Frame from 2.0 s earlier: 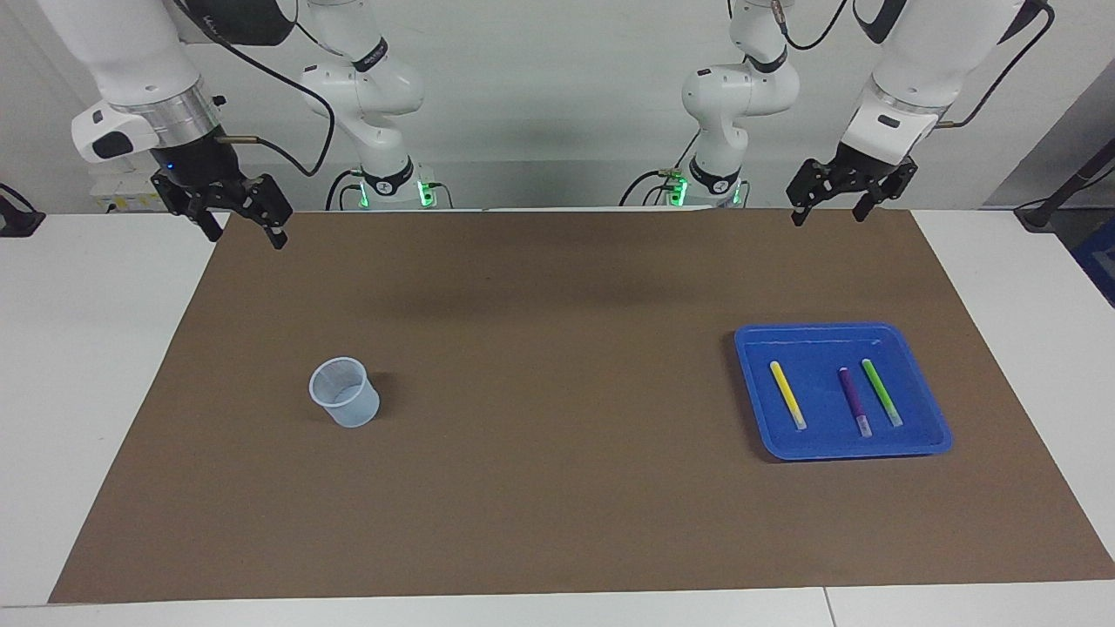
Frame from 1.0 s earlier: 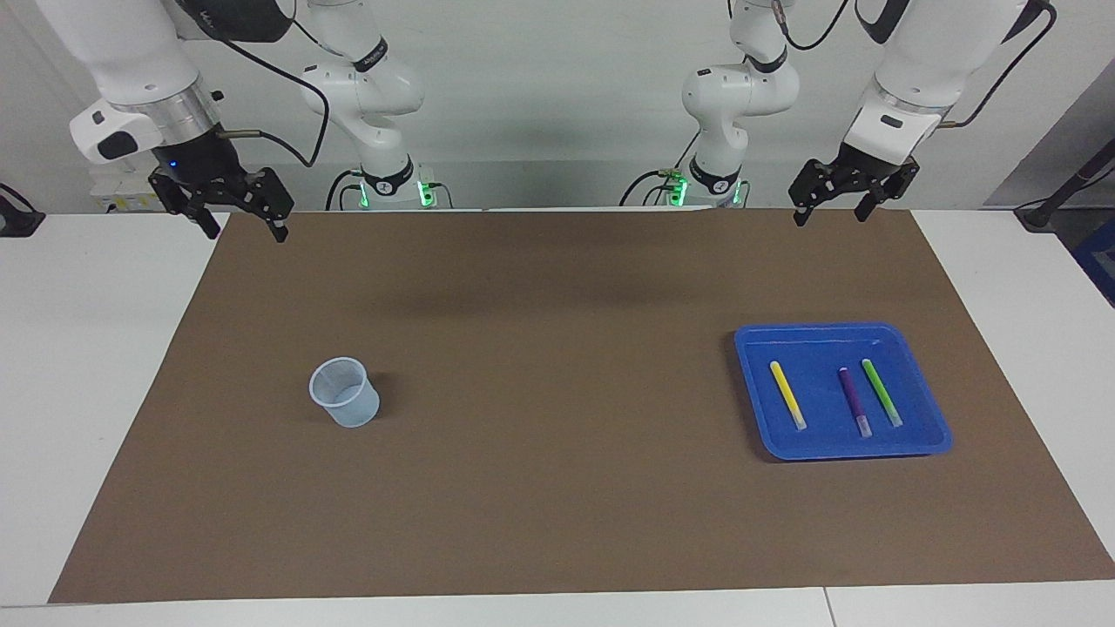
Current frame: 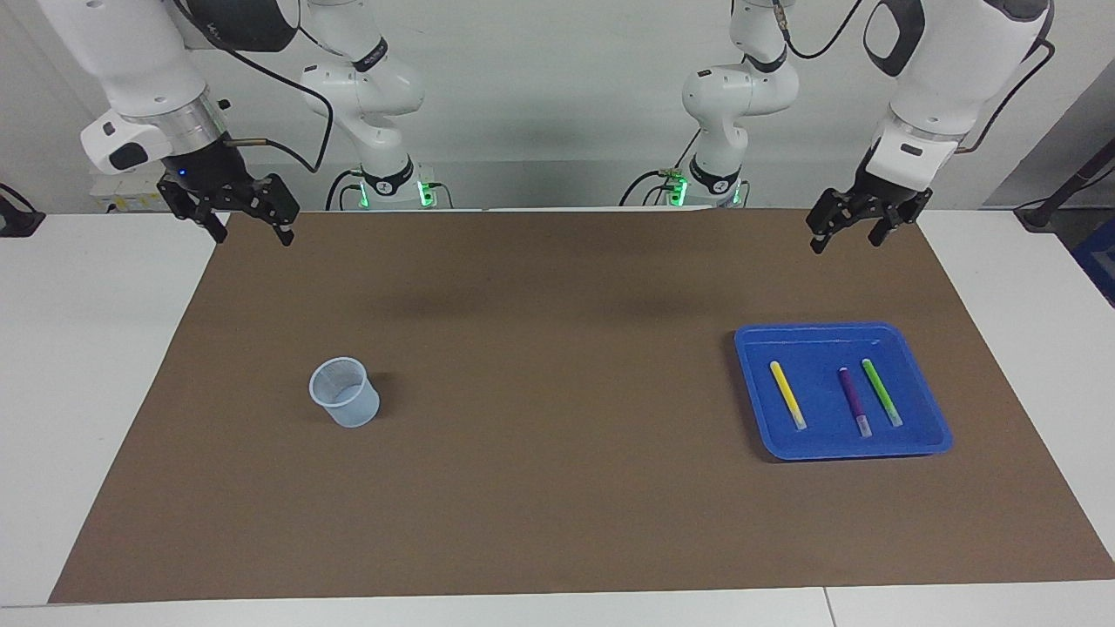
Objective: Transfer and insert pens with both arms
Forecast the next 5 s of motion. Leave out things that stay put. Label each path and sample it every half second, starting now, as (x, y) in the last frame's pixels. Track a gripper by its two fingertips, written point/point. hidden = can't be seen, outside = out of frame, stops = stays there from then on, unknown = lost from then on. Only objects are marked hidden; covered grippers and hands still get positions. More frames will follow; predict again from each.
yellow pen: (788, 395) (788, 395) (788, 395) (788, 395) (788, 395) (788, 395) (788, 395) (787, 395) (786, 395) (789, 390) (801, 377)
robot's left gripper: (820, 256)/(873, 249) (818, 290)/(868, 282) (811, 351)/(860, 342) (800, 394)/(847, 387) (794, 411)/(841, 404) (785, 420)/(831, 413) (780, 419)/(824, 413) (786, 420)/(802, 418) (790, 419)/(798, 418) (796, 413)/(804, 411) (811, 398)/(820, 396)
robot's right gripper: (224, 237)/(286, 240) (224, 237)/(286, 240) (221, 240)/(285, 242) (216, 239)/(279, 242) (209, 238)/(272, 241) (207, 237)/(271, 241) (206, 236)/(270, 239) (197, 235)/(260, 239) (180, 232)/(242, 239) stops

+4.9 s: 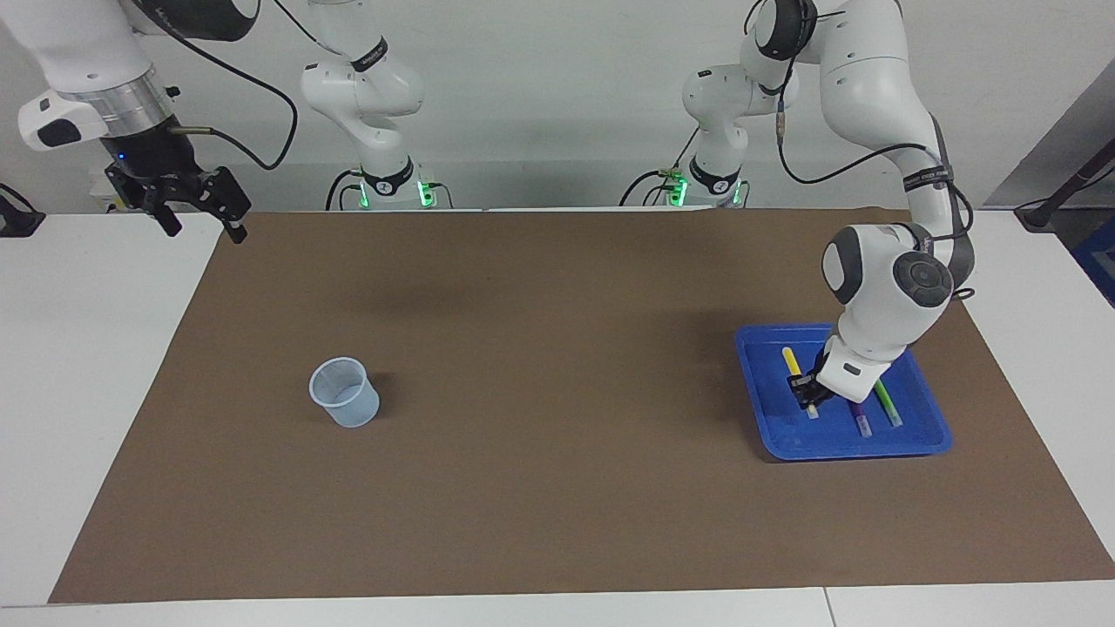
yellow pen: (800, 383) (805, 351) (798, 304) (794, 274) (767, 254) (699, 244) (631, 228) (590, 219) (573, 217) (560, 219) (552, 225)
robot's left gripper: (808, 403)/(817, 402) (815, 376)/(823, 372) (812, 328)/(819, 322) (819, 278)/(823, 271) (805, 270)/(804, 261) (720, 255)/(718, 246) (651, 236)/(649, 227) (616, 230)/(613, 222) (601, 227)/(598, 219) (588, 227)/(586, 220) (579, 237)/(576, 230)
robot's right gripper: (176, 231)/(238, 238) (193, 233)/(257, 236) (185, 237)/(254, 232) (194, 241)/(262, 220) (224, 235)/(285, 205) (260, 238)/(312, 200) (282, 239)/(318, 197) (323, 236)/(346, 196) (362, 232)/(382, 198) (406, 226)/(421, 197) (437, 225)/(447, 198)

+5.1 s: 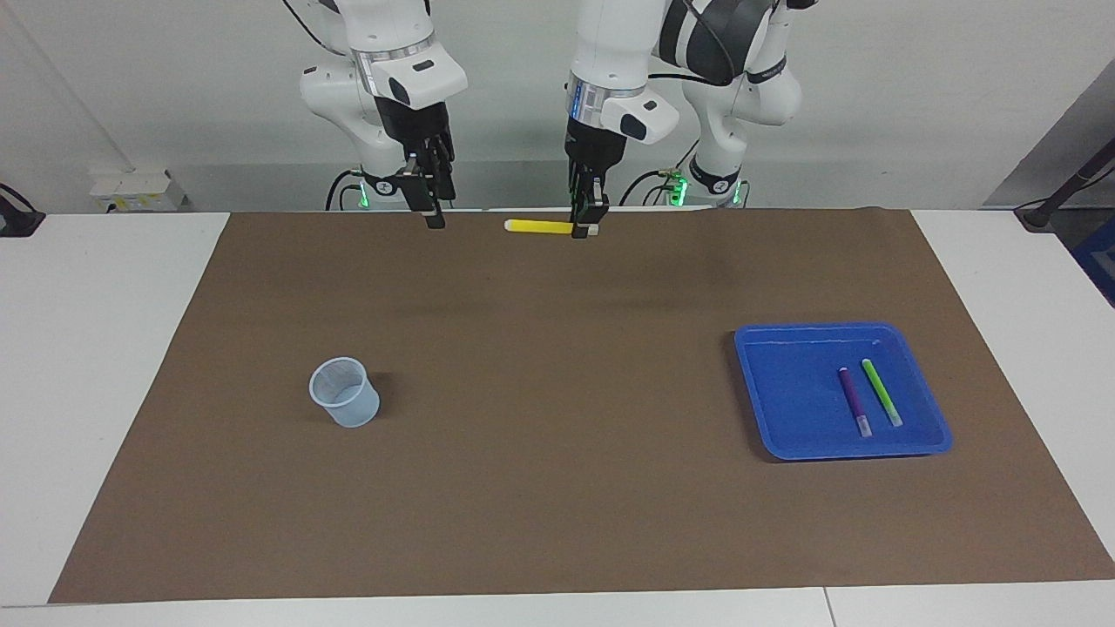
yellow pen: (551, 226) (547, 226) (545, 225) (543, 225) (542, 225) (542, 225) (542, 227) (542, 228) (540, 234) (538, 236) (481, 251)
robot's left gripper: (578, 238)/(576, 231) (575, 236)/(573, 229) (573, 235)/(571, 228) (571, 234)/(569, 227) (570, 234)/(568, 227) (570, 235)/(568, 228) (571, 238)/(568, 231) (570, 238)/(568, 231) (570, 245)/(562, 220) (574, 246)/(564, 211) (617, 269)/(599, 234)
robot's right gripper: (442, 226)/(451, 201) (467, 229)/(473, 206) (484, 234)/(490, 214) (492, 237)/(498, 218) (502, 232)/(507, 217) (503, 231)/(506, 220) (502, 233)/(505, 224) (501, 233)/(504, 225) (499, 236)/(501, 228) (495, 237)/(498, 229) (444, 251)/(448, 243)

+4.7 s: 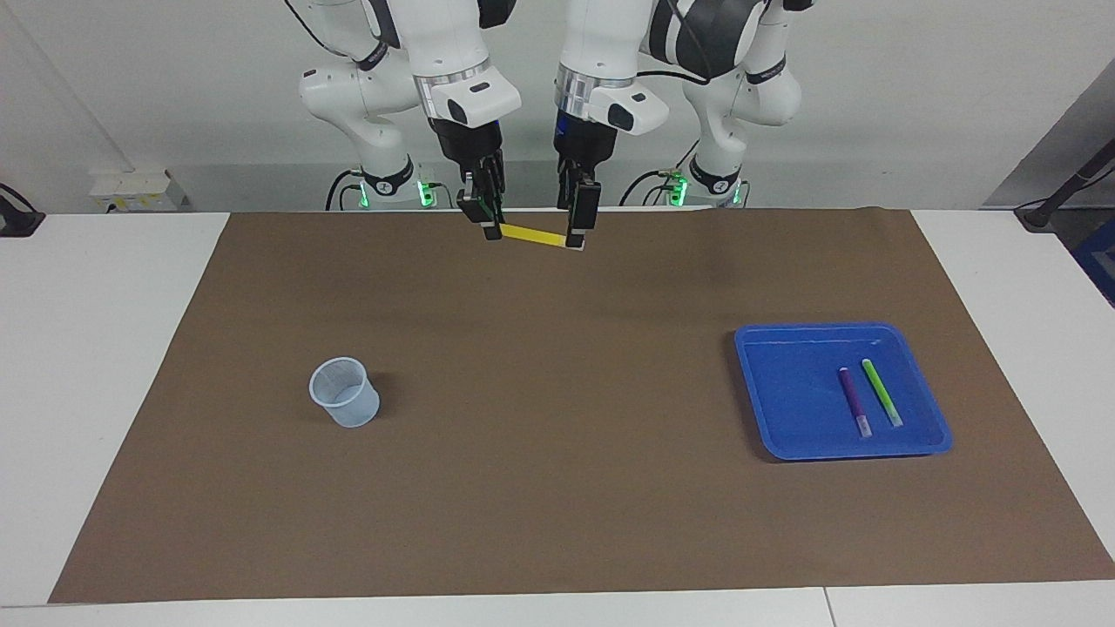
yellow pen: (537, 237) (444, 261) (352, 284) (307, 320) (305, 350) (312, 358) (317, 361) (320, 364) (337, 387) stops
robot's left gripper: (579, 249)/(570, 214) (640, 283)/(622, 246) (688, 301)/(680, 262) (782, 313)/(790, 273) (827, 304)/(861, 276) (838, 331)/(885, 315) (840, 396)/(889, 387) (866, 421)/(915, 413) (847, 434)/(894, 427) (842, 436)/(882, 431) (864, 434)/(874, 433)
robot's right gripper: (484, 239)/(487, 232) (397, 262)/(403, 253) (278, 282)/(287, 274) (264, 308)/(275, 301) (275, 336)/(285, 329) (285, 339)/(294, 332) (290, 342)/(299, 335) (275, 351)/(310, 324) (253, 342)/(302, 309) (253, 305)/(311, 280) (244, 290)/(301, 269)

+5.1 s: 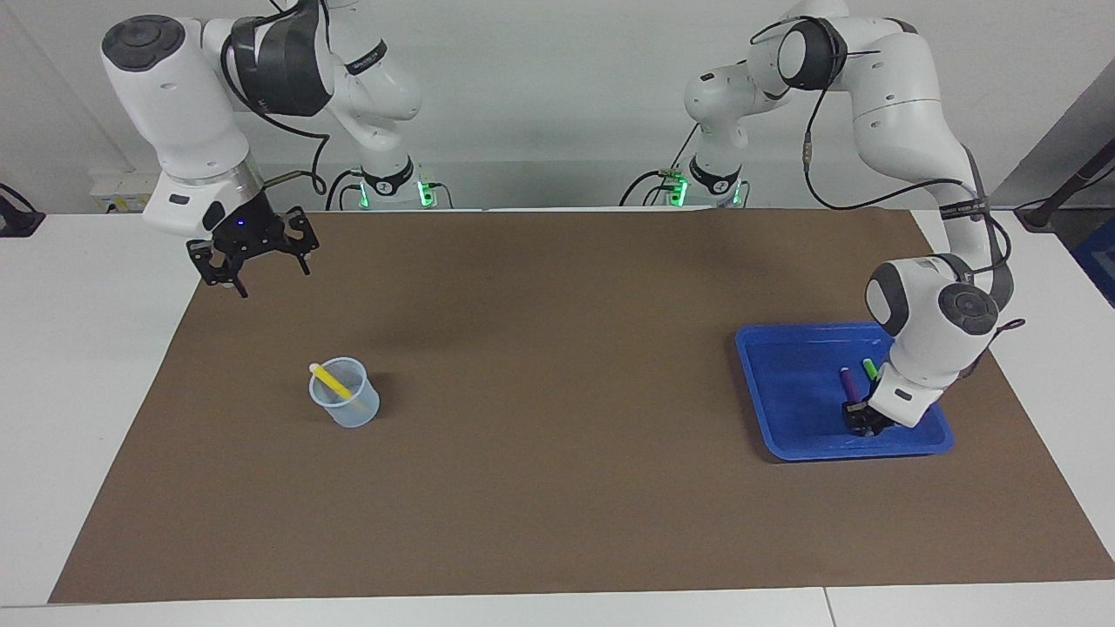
purple pen: (855, 402) (853, 396) (855, 387) (849, 373) (814, 335) (780, 297) (730, 262) (658, 237) (605, 228) (553, 216) (530, 210)
robot's left gripper: (865, 433)/(875, 432) (863, 431)/(872, 430) (859, 420)/(869, 419) (860, 408)/(869, 406) (852, 360)/(860, 356) (808, 328)/(814, 321) (772, 275)/(773, 267) (694, 250)/(692, 241) (626, 235)/(623, 227) (588, 225)/(585, 218) (563, 219)/(560, 213)
robot's right gripper: (243, 289)/(300, 268) (236, 284)/(295, 264) (217, 264)/(279, 243) (202, 237)/(264, 214) (195, 230)/(253, 202) (213, 230)/(270, 202) (240, 224)/(304, 209) (297, 213)/(347, 214) (356, 195)/(383, 211) (427, 204)/(436, 229) (465, 214)/(472, 235)

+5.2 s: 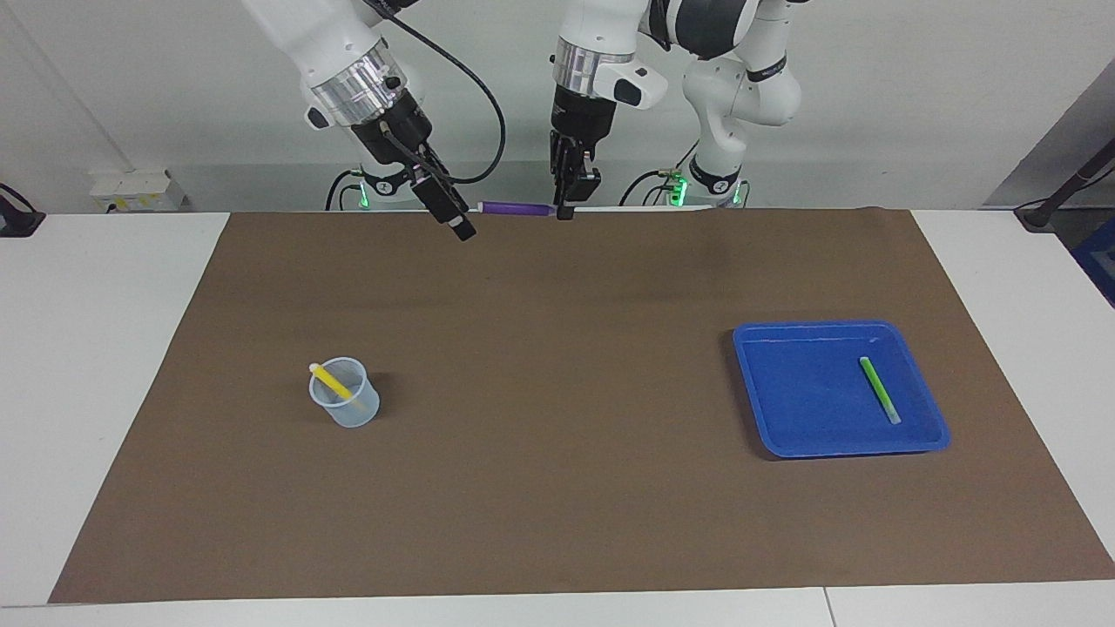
purple pen: (524, 209) (521, 212) (519, 212) (517, 214) (515, 215) (458, 222) (386, 226) (301, 261) (276, 304) (293, 348) (312, 392)
robot's left gripper: (561, 221)/(557, 214) (558, 222)/(555, 216) (558, 223)/(554, 217) (559, 225)/(553, 215) (567, 228)/(549, 196) (582, 248)/(577, 214) (679, 289)/(680, 252) (757, 307)/(767, 270) (828, 303)/(854, 272) (869, 310)/(913, 291) (894, 356)/(944, 343)
robot's right gripper: (470, 215)/(477, 236) (484, 211)/(492, 228) (488, 216)/(490, 222) (486, 217)/(488, 223) (481, 219)/(483, 225) (421, 226)/(425, 232) (326, 236)/(333, 241) (263, 266)/(273, 270) (245, 307)/(255, 310) (242, 367)/(251, 370) (283, 399)/(291, 402)

